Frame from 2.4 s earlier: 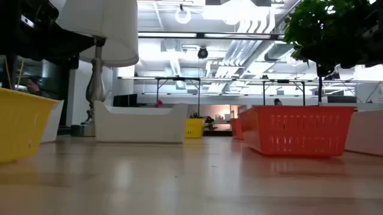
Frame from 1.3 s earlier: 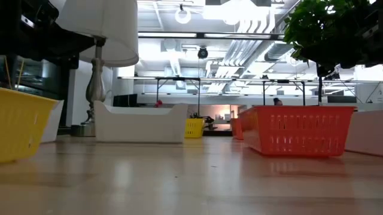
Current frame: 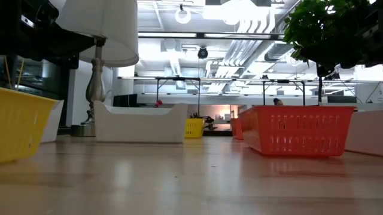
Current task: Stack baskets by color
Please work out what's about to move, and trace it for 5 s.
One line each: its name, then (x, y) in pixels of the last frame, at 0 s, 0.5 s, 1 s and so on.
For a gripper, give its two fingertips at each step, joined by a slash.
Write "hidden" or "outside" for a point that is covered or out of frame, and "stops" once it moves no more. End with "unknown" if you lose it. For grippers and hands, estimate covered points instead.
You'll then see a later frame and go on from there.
robot's left gripper: (95, 42)/(95, 42) (95, 42)/(95, 42) (95, 42)/(95, 42) (95, 42)/(95, 42) (95, 42)/(95, 42) (96, 37)/(96, 37) outside (143, 20)/(143, 14) (140, 30)/(137, 17) (91, 52)/(73, 39) (51, 106)/(18, 103)

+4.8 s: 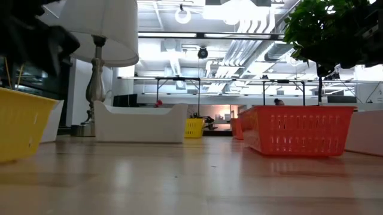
yellow plastic basket: (11, 125) (11, 125) (17, 123) (51, 73) (191, 18) (190, 84) (184, 99) (185, 107) (188, 113) (191, 120) (193, 124)
robot's left gripper: (58, 82)/(29, 74) (35, 123)/outside (39, 125)/(37, 125) (108, 61)/(108, 61) (176, 25)/(176, 25) (172, 84)/(172, 84) (165, 94)/(165, 94) (166, 106)/(166, 106) (170, 106)/(171, 105) (175, 99)/(183, 96) (192, 88)/(199, 84)

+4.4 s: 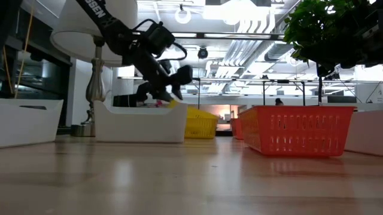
yellow plastic basket: (191, 119) (193, 123) (194, 127) stops
robot's left gripper: (174, 99)/(181, 97) (183, 95)/(191, 92) (219, 43)/(223, 36) outside outside outside stops
robot's right gripper: (299, 53)/(299, 53) (299, 53)/(299, 53) (299, 53)/(299, 53) (299, 53)/(299, 53) (298, 50)/(298, 50) outside outside outside outside outside outside

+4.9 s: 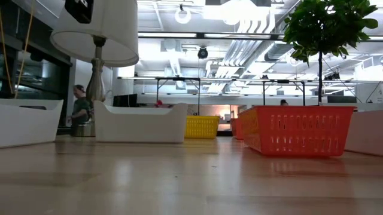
yellow plastic basket: hidden hidden hidden hidden hidden hidden (348, 67) (217, 15) (209, 52) (202, 85) (202, 95)
robot's right gripper: outside outside outside outside outside outside outside outside (195, 31)/(195, 31) (188, 62)/(188, 62) (185, 74)/(185, 74)

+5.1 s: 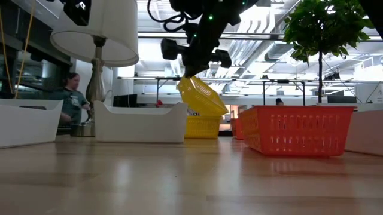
yellow plastic basket: (197, 127) (202, 127) (207, 127) (212, 127) stops
yellow plastic basket: (197, 128) (202, 128) (207, 128) (212, 128) stops
yellow plastic basket: (202, 97) (205, 101) (207, 104) (210, 107) (210, 107) (210, 108) (212, 121) stops
robot's left gripper: outside outside outside outside outside outside outside outside outside (123, 1)/(123, 1) outside
robot's right gripper: (187, 76)/(187, 76) (191, 82)/(191, 82) (192, 84)/(192, 84) (191, 79)/(201, 78) (206, 66)/(215, 62) (206, 80)/(206, 80) (198, 91)/(198, 91) (201, 82)/(201, 82) (241, 92)/(241, 92) (237, 111)/(237, 111) (241, 110)/(241, 110)

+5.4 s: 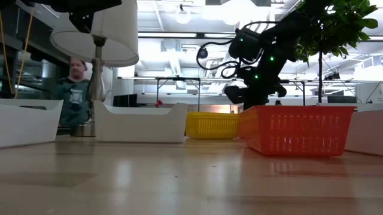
robot's left gripper: outside outside outside outside outside outside outside outside outside outside (119, 4)/(119, 4)
robot's right gripper: (244, 113)/(244, 113) (240, 115)/(240, 115) (237, 86)/(237, 86) (261, 13)/(261, 13) outside outside outside outside stops

